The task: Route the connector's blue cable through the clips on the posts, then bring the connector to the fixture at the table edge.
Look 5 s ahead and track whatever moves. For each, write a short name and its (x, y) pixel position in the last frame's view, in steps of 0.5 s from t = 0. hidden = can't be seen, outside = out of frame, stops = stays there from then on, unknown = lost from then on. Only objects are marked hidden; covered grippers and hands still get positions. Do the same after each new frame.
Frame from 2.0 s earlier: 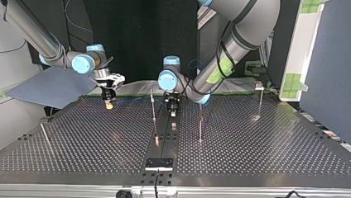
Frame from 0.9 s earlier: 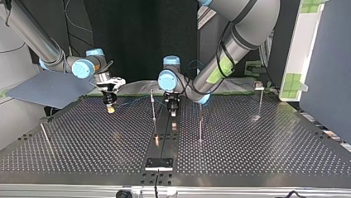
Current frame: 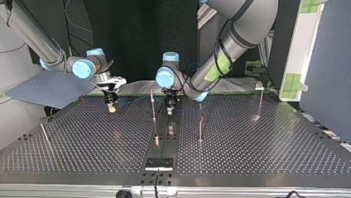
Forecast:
robot's left gripper: (171, 111) (171, 107) (162, 101) (161, 95) (157, 88) (154, 88) (154, 88) (154, 88) (155, 87) (165, 85) (171, 71)

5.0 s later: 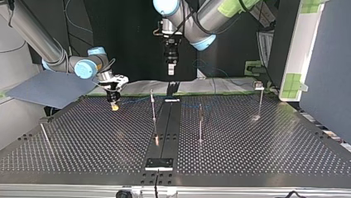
yellow connector: (115, 108) (115, 108) (116, 108) (116, 108) (116, 107) (110, 108) (99, 108) (81, 109) (59, 110) (36, 110) (31, 107)
thin blue cable: (202, 106) (202, 106) (202, 106) (202, 106) (202, 106) (200, 106) (198, 107) (193, 107) (187, 106) (181, 105) (178, 106)
robot's left gripper: (171, 71) (171, 64) (174, 60) (184, 52) (193, 42) (198, 36) stops
robot's right gripper: (117, 106) (117, 106) (118, 106) (118, 106) (119, 106) (113, 106) (103, 105) (89, 107) (71, 109) (44, 108) (31, 106)

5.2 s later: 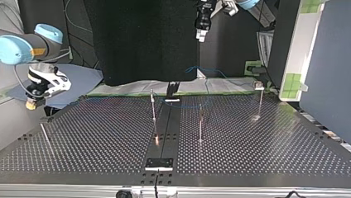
yellow connector: (31, 106) (36, 109) (18, 109) (29, 111) (38, 112) (49, 112) (48, 114) (39, 114) (41, 116) stops
robot's right gripper: (36, 104) (41, 107) (23, 108) (33, 110) (42, 111) (53, 111) (52, 112) (43, 112) (44, 114) stops

